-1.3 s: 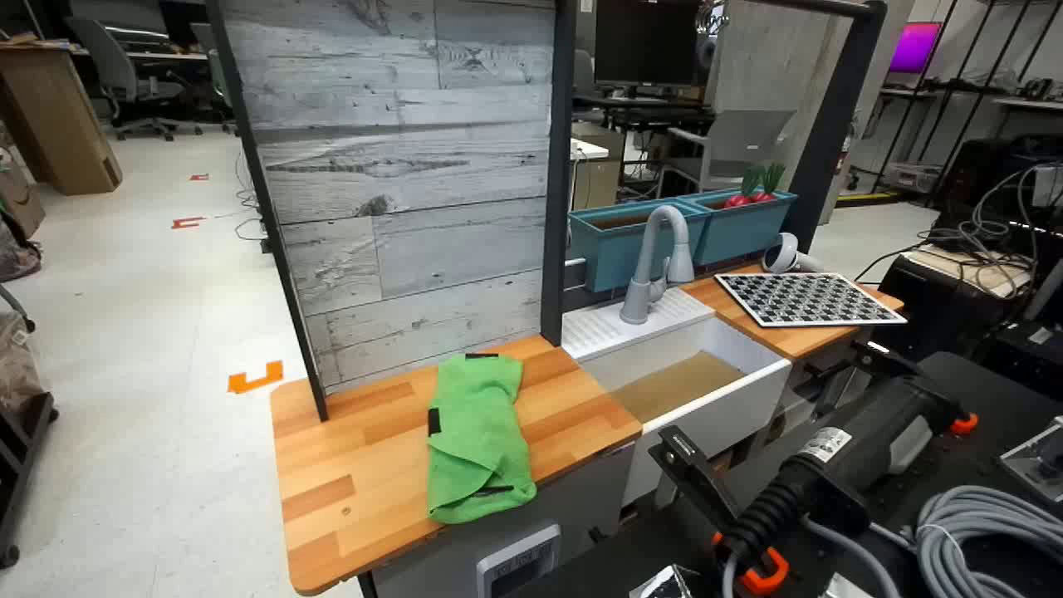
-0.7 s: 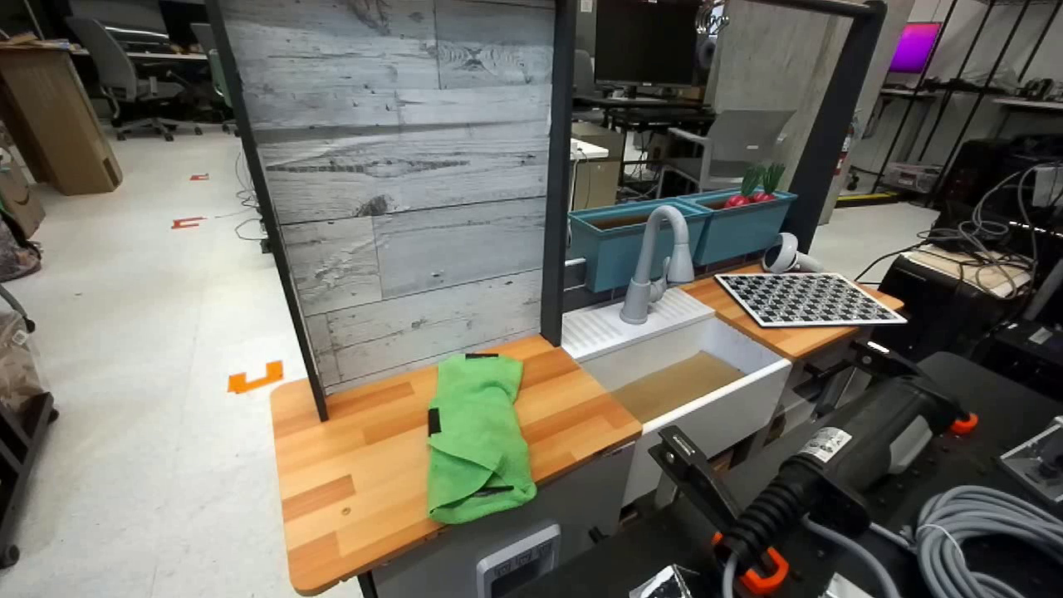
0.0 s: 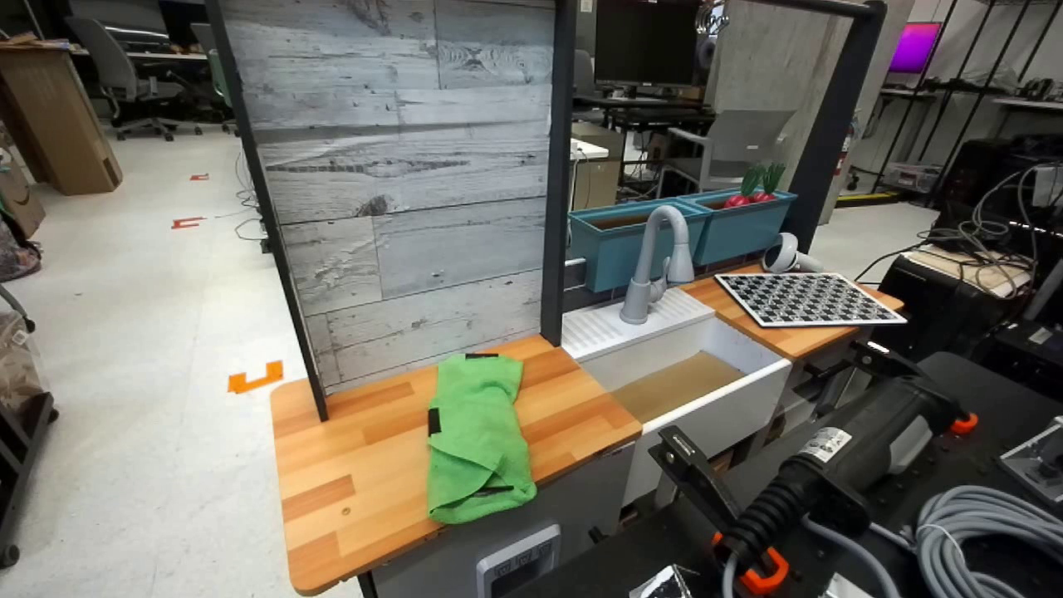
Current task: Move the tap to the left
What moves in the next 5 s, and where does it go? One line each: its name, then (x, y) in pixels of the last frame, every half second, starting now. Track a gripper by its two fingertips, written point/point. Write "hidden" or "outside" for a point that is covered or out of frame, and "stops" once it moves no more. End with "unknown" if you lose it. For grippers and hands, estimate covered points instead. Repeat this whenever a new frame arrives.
gripper: outside outside outside (803, 103)/(731, 77) (793, 123)/(721, 101) (785, 169)/(718, 160) (745, 213)/(686, 212) (714, 240)/(669, 242) (687, 251)/(672, 251) (676, 253)/(661, 253) (633, 249)/(618, 244)

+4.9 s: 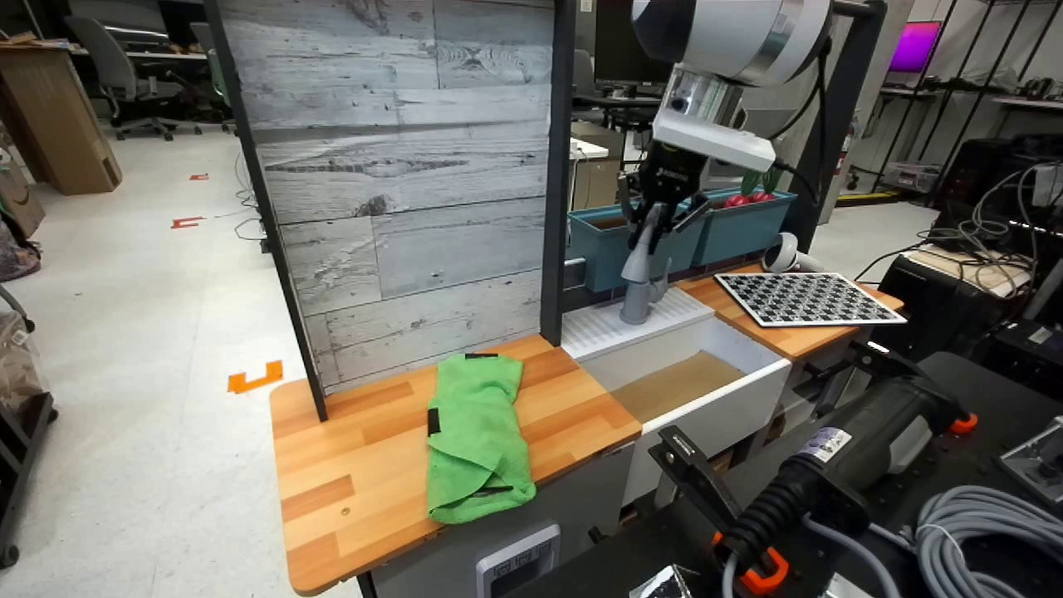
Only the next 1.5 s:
gripper: (649, 253)/(634, 249) (611, 241)/(597, 234) (612, 240)/(576, 219) (633, 235)/(582, 208)

